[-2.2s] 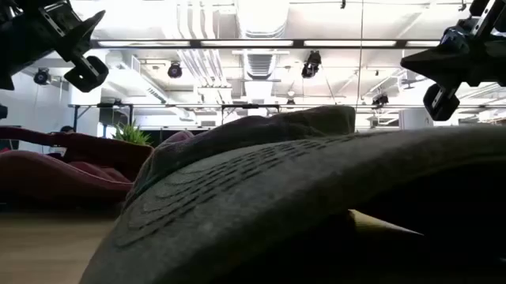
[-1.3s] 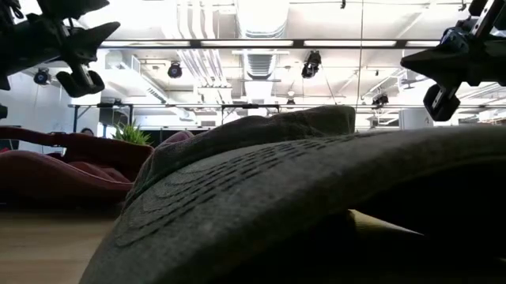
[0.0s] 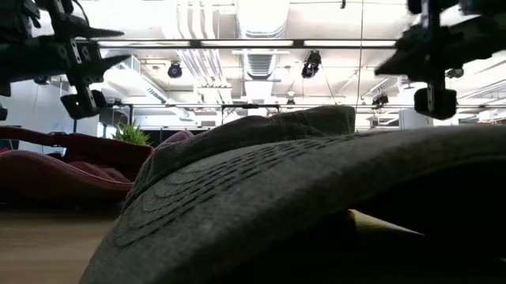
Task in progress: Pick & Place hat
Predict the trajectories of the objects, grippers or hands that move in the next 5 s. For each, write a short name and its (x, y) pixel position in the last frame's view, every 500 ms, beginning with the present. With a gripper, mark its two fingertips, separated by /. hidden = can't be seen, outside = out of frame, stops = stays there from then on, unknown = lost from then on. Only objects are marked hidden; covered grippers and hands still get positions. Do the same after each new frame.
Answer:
grey cap: (316, 197) (316, 197) (316, 197) (316, 197) (316, 197) (310, 196) (303, 194) (296, 192) (298, 190) (302, 188) (302, 188)
red cap: hidden hidden hidden hidden hidden hidden hidden (427, 122) (344, 88) (254, 54) (219, 48)
robot's left gripper: (131, 72)/(129, 53) (142, 89)/(143, 72) (136, 102)/(139, 85) (121, 89)/(121, 69) (139, 52)/(136, 30) (152, 53)/(148, 25) (173, 60)/(172, 33) (179, 46)/(178, 20) outside (246, 28)/(252, 12) (223, 44)/(233, 39)
robot's right gripper: (376, 79)/(376, 79) (469, 126)/(464, 141) (504, 144)/(476, 170) outside/(498, 174) (492, 139)/(462, 154) outside outside (440, 130)/(440, 130) (347, 31)/(347, 32) (288, 36)/(288, 36) (257, 11)/(258, 11)

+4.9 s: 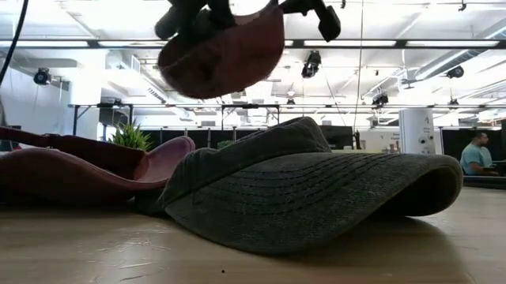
red cap: (223, 54) (205, 28) (212, 34) (219, 40) (220, 37) (206, 54) (192, 86) (197, 121) (200, 129) (211, 131) (220, 135)
robot's left gripper: (227, 47)/(237, 41) (219, 8)/(224, 5) outside (187, 46)/(191, 44) (209, 30)/(216, 28) (210, 38)/(218, 34) (196, 100)/(202, 100) (209, 103)/(216, 102) (215, 119)/(221, 120) (229, 125)/(237, 126) (241, 124)/(248, 123)
robot's right gripper: (260, 14)/(260, 14) (257, 14)/(257, 15) (260, 34)/(260, 35) (256, 29)/(257, 29) (259, 35)/(259, 36) (237, 51)/(237, 52) (230, 70)/(230, 71) (239, 113)/(249, 122) (236, 95)/(259, 117) (266, 73)/(290, 107) (243, 94)/(271, 125)

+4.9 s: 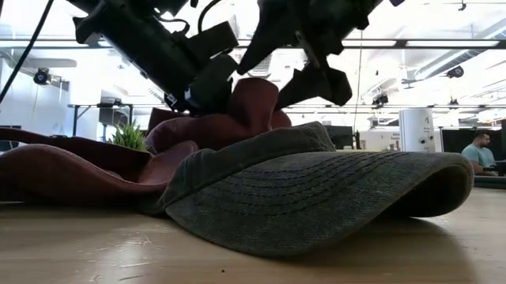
grey cap: (307, 189) (308, 189) (310, 189) (349, 197) (388, 200) (415, 201) (434, 201) (444, 201) (440, 201) (437, 201) (435, 201)
red cap: (220, 134) (220, 140) (224, 144) (266, 142) (329, 123) (393, 126) hidden hidden hidden hidden hidden
red cap: (84, 168) (84, 168) (85, 168) (98, 166) (103, 166) stops
robot's left gripper: (240, 128)/(247, 127) (234, 126)/(238, 126) (194, 93)/(195, 94) (196, 108)/(198, 110) (220, 88)/(223, 87) (253, 58)/(255, 49) (347, 97)/(352, 86) (415, 154)/(424, 144) (397, 193)/(406, 189) (388, 187)/(397, 185) (354, 123)/(364, 120)
robot's right gripper: (241, 80)/(268, 113) (243, 111)/(263, 131) (266, 125)/(267, 125) (294, 113)/(295, 114) (323, 56)/(324, 57) (432, 98)/(433, 98) (488, 106)/(504, 120) outside outside (448, 120)/(437, 126) (420, 112)/(409, 116)

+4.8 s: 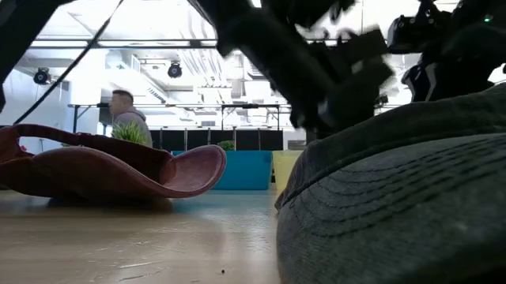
grey cap: (435, 201) (435, 201) (433, 201) (432, 201) (430, 200) (428, 199) (417, 185) (412, 182) (403, 184) (395, 191) (383, 197)
red cap: hidden hidden hidden hidden hidden hidden hidden hidden (366, 120) (358, 88) (345, 50)
robot's left gripper: (371, 144)/(383, 144) (315, 96)/(321, 91) (278, 120)/(282, 117) (285, 113)/(288, 108) (325, 96)/(326, 91) (369, 152)/(377, 161) (361, 155)/(370, 165) (358, 157)/(359, 159) (341, 104)/(341, 105) (310, 31)/(310, 31) outside
robot's right gripper: (421, 134)/(410, 134) (409, 109)/(393, 111) (377, 179)/(367, 173) (361, 177)/(360, 176) (360, 167)/(360, 167) (363, 170)/(363, 170) (359, 169)/(358, 169) (360, 162)/(360, 162) (371, 125)/(370, 127) (366, 85)/(367, 90) (384, 87)/(384, 93)

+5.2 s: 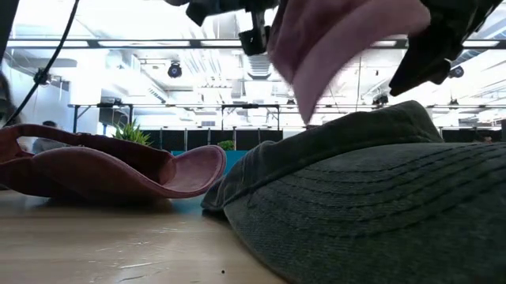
red cap: (340, 39) (283, 78) (226, 117) (233, 125) (225, 122) (235, 141) (233, 145) (234, 146) (234, 146) (234, 147) (231, 158)
robot's left gripper: outside (256, 50)/(256, 50) (230, 76)/(230, 76) (224, 91)/(224, 91) (222, 86)/(222, 86) (244, 116)/(244, 116) (237, 130)/(238, 129) (233, 120)/(234, 119) (192, 128)/(193, 127) (193, 156)/(194, 155) (201, 158)/(202, 157)
robot's right gripper: (392, 89)/(393, 95) (394, 89)/(394, 96) (394, 90)/(394, 96) (393, 90)/(394, 96) (393, 94)/(394, 100) (396, 94)/(397, 100) (397, 94)/(397, 100) (385, 93)/(387, 100) (306, 116)/(313, 121) (268, 141)/(276, 143) (252, 158)/(258, 158)

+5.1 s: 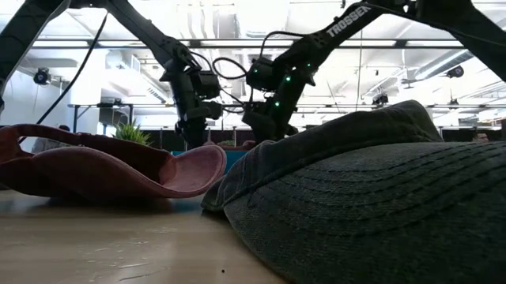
grey cap: (378, 197) (378, 197) (378, 197) (378, 197) (386, 198) (400, 198) (414, 197) (427, 196) (391, 185) (381, 178) (381, 178)
red cap: (103, 166) (103, 166) (103, 166) (103, 166) (113, 166) (127, 166) (128, 163) (129, 159) (134, 143) (158, 101) (168, 99)
robot's left gripper: (202, 158)/(203, 157) (197, 136)/(198, 136) (144, 119)/(141, 116) (54, 139)/(51, 136) (58, 162)/(56, 158) (86, 157)/(84, 152) (99, 146)/(97, 140) (117, 134)/(115, 131) (89, 118)/(87, 113) (185, 86)/(186, 80) (178, 89)/(179, 83)
robot's right gripper: (256, 160)/(262, 160) (269, 139)/(274, 139) (288, 115)/(292, 117) (270, 107)/(273, 119) (214, 136)/(225, 157) (180, 156)/(196, 178) (212, 165)/(225, 184) (217, 172)/(217, 173) (215, 145)/(215, 145) (218, 107)/(218, 107) (222, 104)/(222, 104)

